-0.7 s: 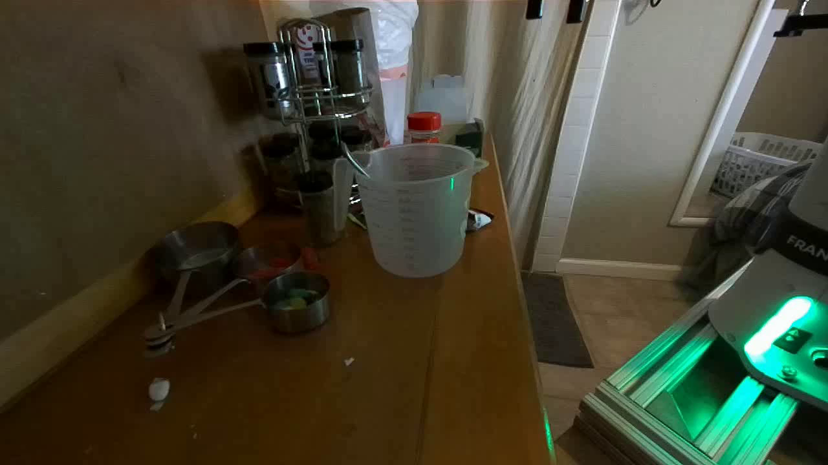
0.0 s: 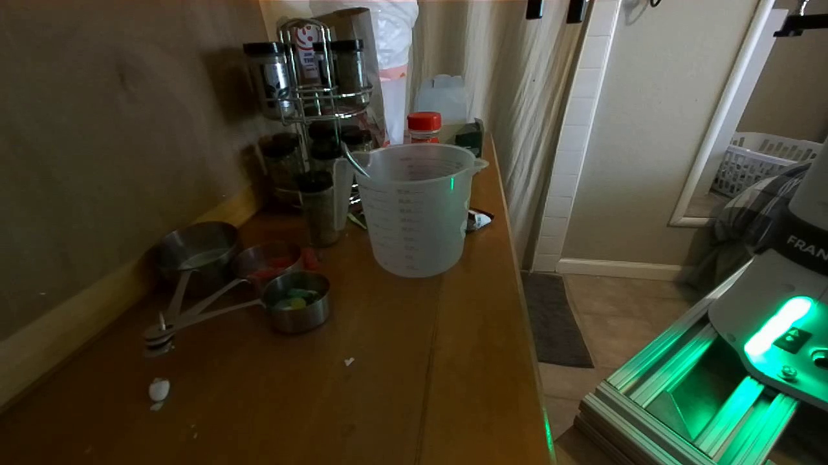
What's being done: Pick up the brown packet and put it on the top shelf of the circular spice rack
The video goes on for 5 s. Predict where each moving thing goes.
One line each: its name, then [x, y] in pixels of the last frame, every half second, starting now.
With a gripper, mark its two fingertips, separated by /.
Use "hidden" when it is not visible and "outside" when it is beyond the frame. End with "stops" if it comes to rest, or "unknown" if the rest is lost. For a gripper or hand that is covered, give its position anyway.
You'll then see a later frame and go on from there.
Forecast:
translucent plastic measuring jug: [414, 208] [414, 208] [414, 208] [414, 208] [414, 208] [414, 208] [413, 209] [403, 215] [401, 217] stops
gripper: [572, 22]/[535, 19] [565, 30]/[531, 28] [536, 89]/[512, 90] [534, 98]/[512, 99] [504, 122]/[477, 126] [497, 142]/[470, 151] [487, 158]/[460, 169] [478, 181]/[448, 193] [474, 196]/[444, 210] [468, 201]/[438, 216] [462, 219]/[447, 225]

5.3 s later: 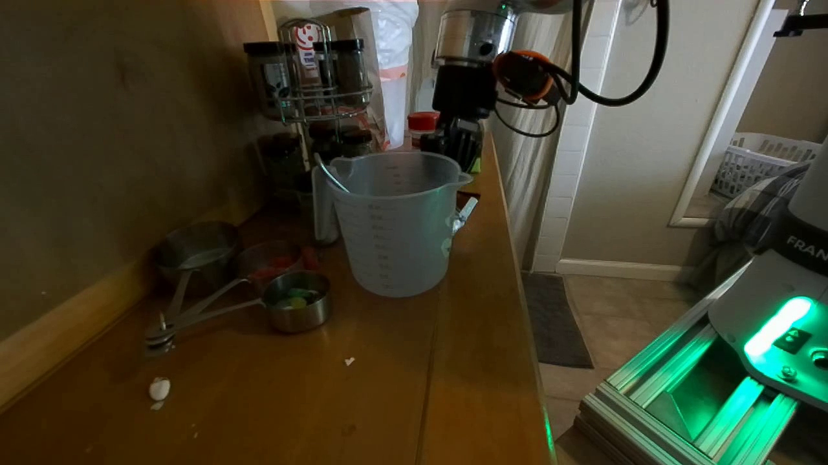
brown snack packet: [428, 203] [428, 126] [428, 49] [407, 25] [366, 9] [337, 8] [321, 26] [319, 29] [326, 32] [321, 55] [312, 61]
gripper: [445, 209]/[439, 210] [429, 149]/[424, 151] [430, 52]/[429, 55] [429, 39]/[430, 43] outside outside [318, 35]/[325, 45] [312, 36]/[319, 48] [324, 32]/[330, 44] [316, 53]/[323, 65] [309, 60]/[317, 72]

